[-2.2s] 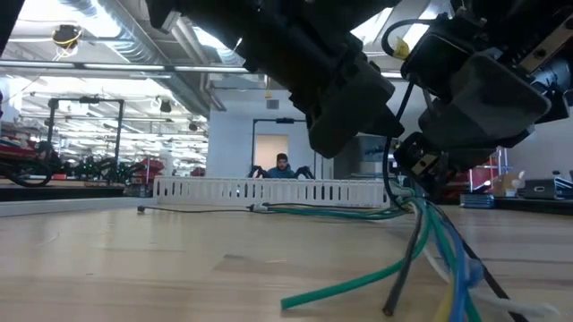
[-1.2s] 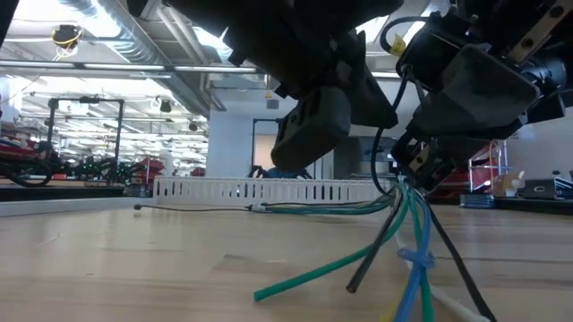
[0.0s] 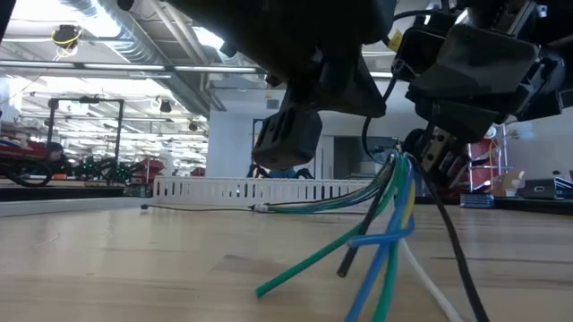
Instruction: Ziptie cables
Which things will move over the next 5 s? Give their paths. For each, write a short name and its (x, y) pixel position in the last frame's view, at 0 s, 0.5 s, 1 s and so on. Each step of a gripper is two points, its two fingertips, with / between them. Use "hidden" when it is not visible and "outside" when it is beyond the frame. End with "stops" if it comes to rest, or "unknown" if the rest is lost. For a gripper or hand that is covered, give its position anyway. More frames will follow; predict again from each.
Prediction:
multicolored cable bundle: (383, 220) (357, 218) (331, 216) (313, 219) (306, 231) (299, 245) (300, 246) (300, 248) (302, 248) stops
black zip tie: (378, 125) (373, 127) (368, 129) (366, 135) (369, 145) (374, 159) (376, 160) (377, 160) (378, 160) (378, 158) (381, 155)
robot's left gripper: (379, 109)/(379, 109) (373, 102)/(373, 102) (366, 103)/(366, 103) (362, 117)/(362, 117) (365, 115)/(365, 115) (375, 115)/(373, 128) (375, 99)/(374, 119) (368, 89)/(371, 105) (357, 128)/(367, 133) (384, 112)/(386, 113) (379, 97)/(379, 97)
robot's right gripper: (418, 93)/(418, 93) (393, 75)/(393, 75) (390, 71)/(390, 71) (373, 66)/(373, 66) (382, 99)/(382, 99) (383, 106)/(383, 106) (383, 107)/(383, 107) (383, 106)/(383, 106) (383, 106)/(383, 106) (385, 105)/(385, 105) (386, 80)/(386, 80)

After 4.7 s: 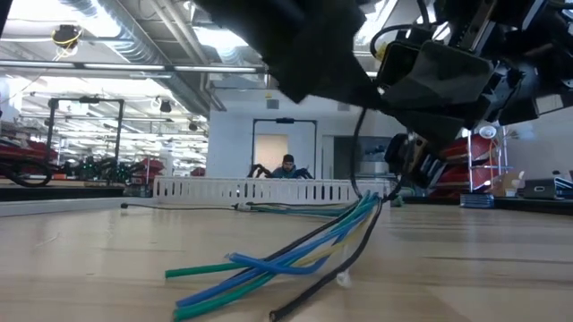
multicolored cable bundle: (306, 247) (305, 250) (305, 252) (308, 248) (307, 234) (313, 225) (328, 231) (330, 233) (335, 232) (347, 230) (368, 226)
black zip tie: (378, 157) (383, 154) (387, 151) (391, 144) (386, 136) (381, 139) (393, 147) (394, 148) (395, 147) (399, 147) (405, 147)
robot's left gripper: (376, 98)/(377, 98) (391, 96)/(391, 96) (391, 98)/(391, 98) (393, 98)/(393, 98) (404, 80)/(404, 80) (398, 89)/(398, 89) (398, 89)/(398, 89) (398, 89)/(398, 89) (398, 90)/(398, 90) (397, 92)/(397, 92) (403, 91)/(403, 91)
robot's right gripper: (387, 103)/(387, 103) (382, 83)/(382, 83) (385, 83)/(385, 84) outside/(458, 56) (434, 80)/(396, 126) (401, 123)/(378, 155) (421, 76)/(396, 108) (417, 49)/(387, 85) (418, 38)/(398, 61) (407, 46)/(393, 63) (406, 47)/(392, 64)

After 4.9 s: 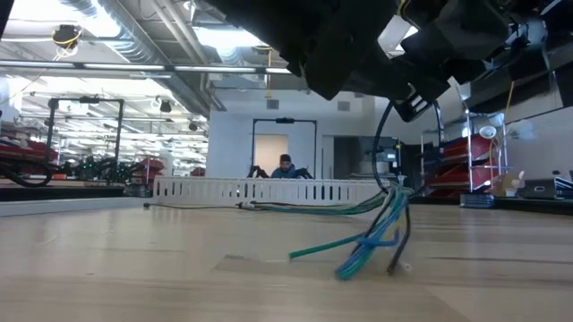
multicolored cable bundle: (369, 225) (366, 227) (361, 229) (355, 231) (349, 234) (305, 240) (307, 241) (308, 241) (310, 241) (321, 239) (322, 239)
black zip tie: (405, 147) (405, 147) (402, 147) (399, 147) (396, 148) (374, 167) (375, 171) (377, 169) (380, 163) (384, 174) (385, 177)
robot's left gripper: (402, 91)/(402, 91) (403, 91)/(403, 91) (402, 91)/(402, 91) (401, 96)/(401, 96) (396, 107)/(396, 107) (370, 149)/(370, 149) (377, 138)/(377, 138) (379, 136)/(379, 136) (381, 134)/(381, 134) (370, 148)/(370, 148) (375, 153)/(375, 153)
robot's right gripper: (406, 47)/(392, 64) (403, 50)/(390, 66) (407, 47)/(393, 64) (407, 68)/(406, 69) (378, 80)/(378, 80) (373, 76)/(373, 76) (412, 119)/(409, 122) (403, 92)/(383, 114) (390, 94)/(389, 95) (357, 75)/(357, 75) (414, 84)/(413, 86)

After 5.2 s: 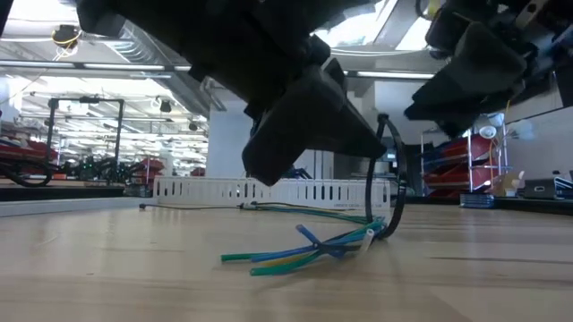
multicolored cable bundle: (322, 239) (324, 239) (325, 239) (303, 238) (274, 241) (283, 239) (289, 237) stops
black zip tie: (385, 173) (389, 171) (389, 165) (378, 149) (368, 174) (374, 165) (377, 157) (378, 143) (380, 130) stops
robot's left gripper: (379, 148)/(379, 148) (382, 145)/(382, 145) (383, 144)/(383, 144) (378, 151)/(378, 151) (361, 198)/(361, 198) (372, 177)/(372, 177) (372, 176)/(372, 176) stops
robot's right gripper: (416, 106)/(408, 119) (383, 93)/(371, 116) (372, 104)/(371, 106) (361, 80)/(361, 80) (403, 12)/(403, 12) (460, 95)/(447, 112) (416, 142)/(393, 160) (386, 134)/(375, 143) (374, 141)/(373, 141) (368, 139)/(368, 139) (366, 133)/(366, 133)

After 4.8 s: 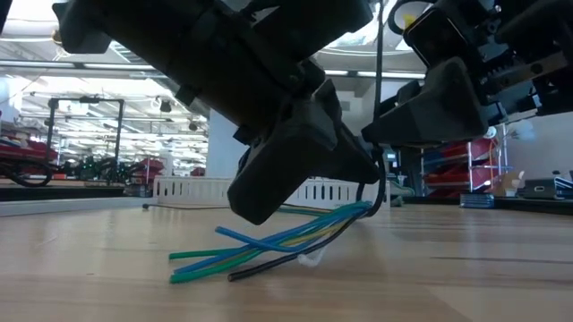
multicolored cable bundle: (292, 236) (291, 236) (291, 237) (290, 238) (292, 235) (290, 217) (274, 228) (279, 228) (284, 225) stops
black zip tie: (377, 127) (377, 127) (376, 127) (375, 128) (371, 132) (369, 124) (375, 122) (373, 111) stops
robot's left gripper: (374, 173)/(374, 173) (374, 173)/(374, 173) (374, 173)/(374, 173) (373, 174)/(373, 174) (371, 181)/(371, 181) (357, 195)/(357, 195) (358, 197)/(358, 197) (363, 191)/(363, 191) (364, 191)/(364, 191) (364, 191)/(364, 191) (353, 220)/(353, 220)
robot's right gripper: (367, 135)/(367, 135) (366, 133)/(366, 133) (366, 133)/(366, 133) (367, 132)/(367, 132) (353, 108)/(353, 108) (387, 24)/(387, 24) (428, 61)/(425, 61) (475, 140)/(447, 148) (395, 146)/(373, 162) (376, 163)/(371, 165) (377, 89)/(377, 89)

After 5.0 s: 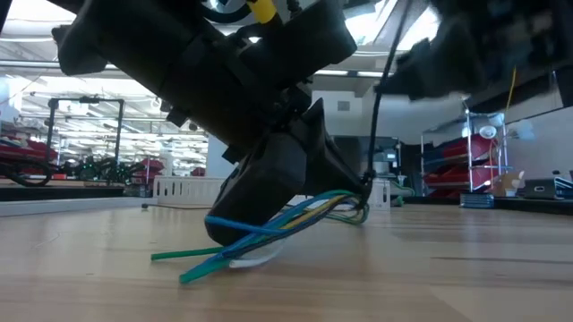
multicolored cable bundle: (285, 224) (289, 230) (293, 230) (300, 230) (285, 239) (277, 244) (273, 245) (271, 245) (272, 244) (270, 243) (267, 243)
black zip tie: (376, 109) (387, 120) (386, 121) (391, 131) (389, 122) (386, 118) (384, 117) (385, 116) (390, 116) (401, 118) (374, 120)
robot's left gripper: (353, 220)/(353, 220) (363, 203)/(363, 203) (368, 197)/(368, 197) (369, 195)/(369, 195) (357, 254)/(357, 254) (367, 218)/(367, 218) (369, 215)/(369, 215) (360, 207)/(365, 219) (362, 165)/(379, 166) (385, 179)/(408, 179) (363, 153)/(383, 150)
robot's right gripper: (377, 89)/(377, 89) (449, 152)/(441, 156) (396, 172)/(381, 178) (373, 158)/(373, 158) (406, 21)/(406, 21) (446, 165)/(437, 166) (383, 226)/(368, 222) (383, 237)/(373, 233) (385, 239)/(374, 235) (381, 237)/(371, 233) (380, 237)/(370, 233)

